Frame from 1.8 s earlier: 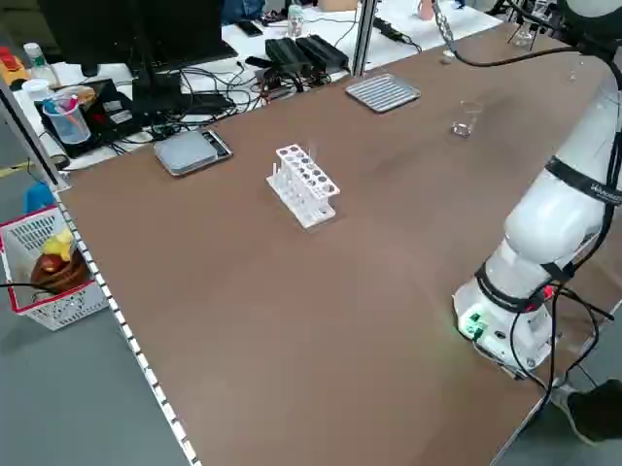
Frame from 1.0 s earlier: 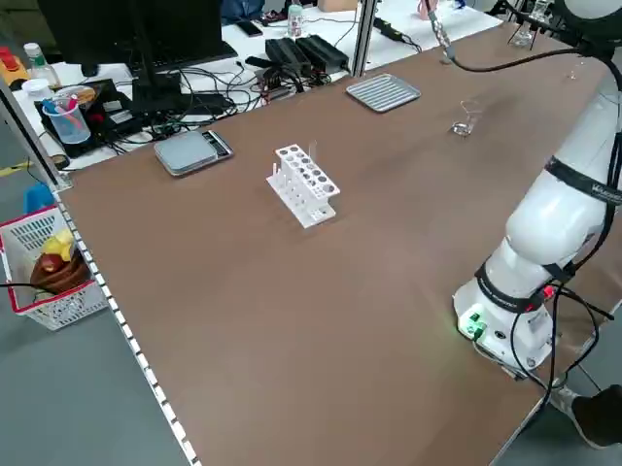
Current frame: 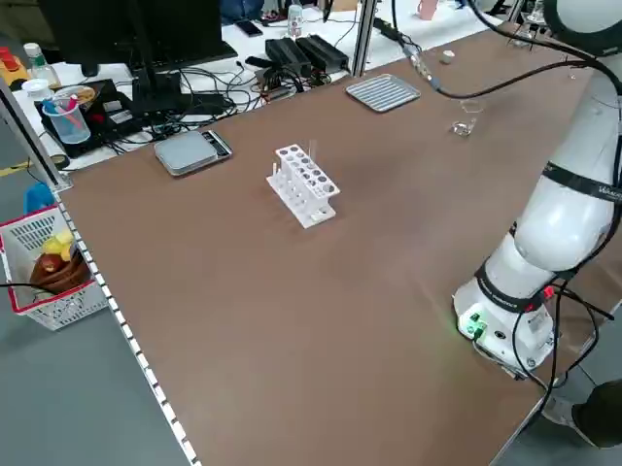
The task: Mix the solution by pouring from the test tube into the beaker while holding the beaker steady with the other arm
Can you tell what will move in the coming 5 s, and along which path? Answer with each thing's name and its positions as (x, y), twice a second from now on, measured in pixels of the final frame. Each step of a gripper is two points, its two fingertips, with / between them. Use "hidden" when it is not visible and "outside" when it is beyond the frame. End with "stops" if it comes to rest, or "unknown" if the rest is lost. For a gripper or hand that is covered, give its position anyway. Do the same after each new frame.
left gripper: outside outside (313, 51)/(331, 70) (299, 76)/(321, 90) (296, 116)/(317, 135) (296, 134)/(317, 155) (299, 137)/(320, 158) (302, 140)/(323, 161) (302, 142)/(323, 162) stops
right gripper: outside outside outside outside outside outside outside (481, 44)/(501, 46) (476, 59)/(495, 64) (470, 78)/(490, 86) (471, 87)/(490, 96)

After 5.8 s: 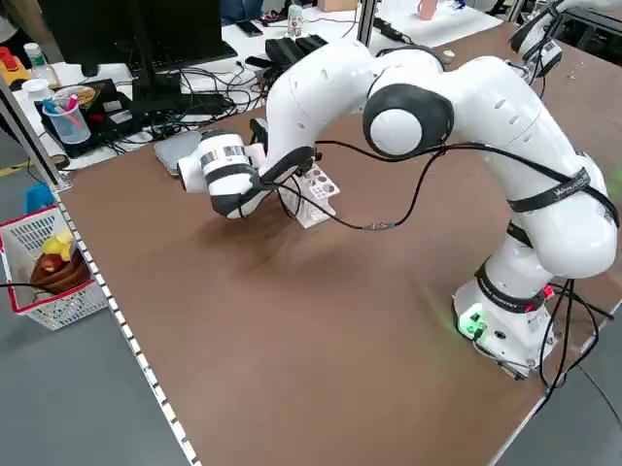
clear glass test tube: (311, 164) (311, 164) (311, 159) (312, 152) (312, 145) (317, 129) (322, 114) (338, 107) (355, 100) (372, 93) (392, 85)
left gripper: (310, 149)/(318, 156) (310, 149)/(317, 155) (310, 143)/(317, 148) (311, 134)/(317, 140) (311, 125)/(318, 131) (318, 109)/(325, 115) (325, 93)/(331, 99) (343, 86)/(350, 91) (361, 78)/(368, 83) (380, 70)/(387, 75) (400, 62)/(407, 67)
right gripper: (471, 100)/(491, 111) (467, 104)/(487, 116) (464, 107)/(483, 119) (460, 109)/(479, 123) (457, 112)/(475, 126) (456, 114)/(474, 128) stops

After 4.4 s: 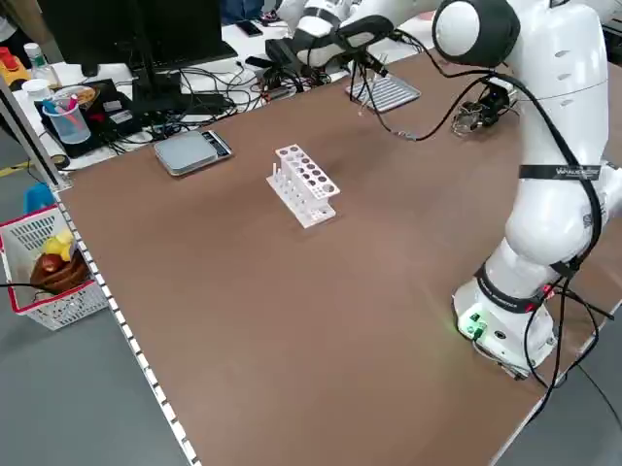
clear glass test tube: (368, 95) (388, 87) (407, 85) (424, 93) (433, 97) (443, 100) (448, 102) stops
left gripper: (376, 72)/(383, 77) (396, 64)/(403, 69) (415, 64)/(422, 68) (431, 75)/(438, 79) (441, 82)/(448, 86) (451, 90)/(457, 94) (453, 94)/(459, 98) (454, 97)/(459, 102) stops

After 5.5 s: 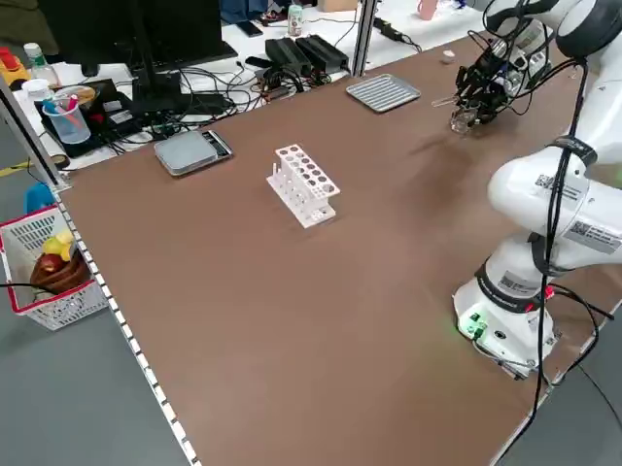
clear glass test tube: (452, 100) (453, 98) (452, 97) (452, 96) (452, 95) (452, 95) (453, 95) (453, 95) (452, 96) (453, 86) (455, 70)
left gripper: (456, 97)/(460, 104) (456, 96)/(460, 102) (455, 96)/(459, 101) (455, 95)/(459, 101) (455, 94)/(459, 100) (455, 94)/(459, 100) (456, 93)/(460, 100) (456, 94)/(459, 100) (455, 95)/(459, 102) (455, 86)/(459, 93) (455, 70)/(459, 77)

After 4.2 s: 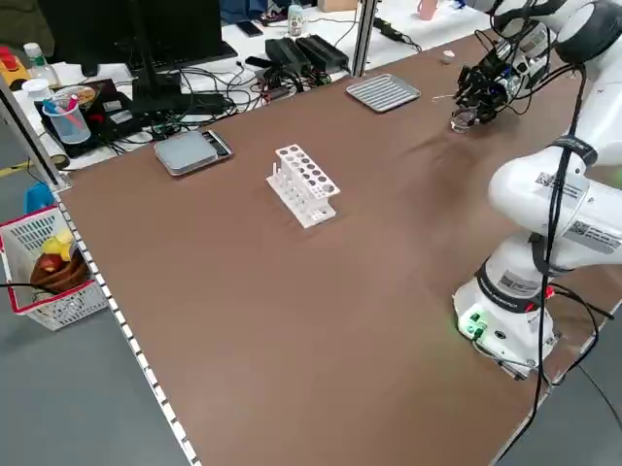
clear glass test tube: (452, 96) (454, 80) (456, 63) (428, 48) (401, 32) (379, 19) hidden hidden hidden hidden hidden
left gripper: (455, 95)/(459, 102) (455, 79)/(459, 86) (455, 63)/(459, 71) (429, 45)/(434, 52) (403, 28)/(409, 33) (374, 19)/(382, 23) (334, 43)/(341, 48) (302, 68)/(309, 73) (304, 92)/(311, 97) (307, 116)/(313, 121) (308, 119)/(315, 125)

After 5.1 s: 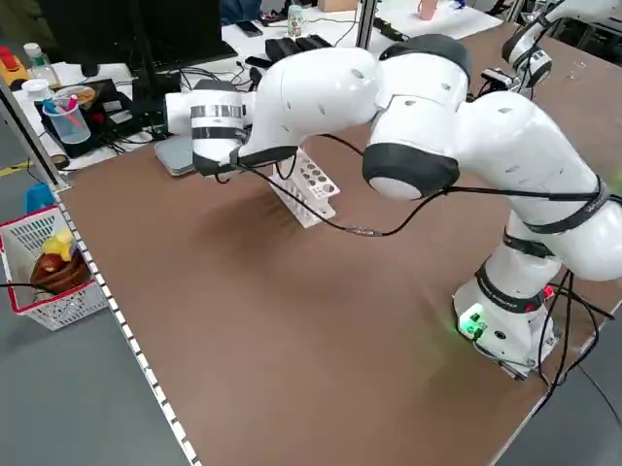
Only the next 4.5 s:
left gripper: (308, 118)/(315, 124) (308, 121)/(315, 127) (309, 123)/(316, 129) (309, 127)/(316, 133) (309, 133)/(316, 139) (308, 139)/(317, 147) (305, 143)/(319, 155) (303, 148)/(321, 162) (301, 144)/(320, 161) (298, 139)/(319, 158)
right gripper: (453, 114)/(470, 124) (454, 111)/(472, 122) (454, 108)/(473, 121) (456, 104)/(475, 117) (459, 98)/(478, 111) (464, 90)/(483, 101) (471, 79)/(490, 89) (478, 68)/(496, 77) (477, 49)/(493, 57) (474, 28)/(488, 36)

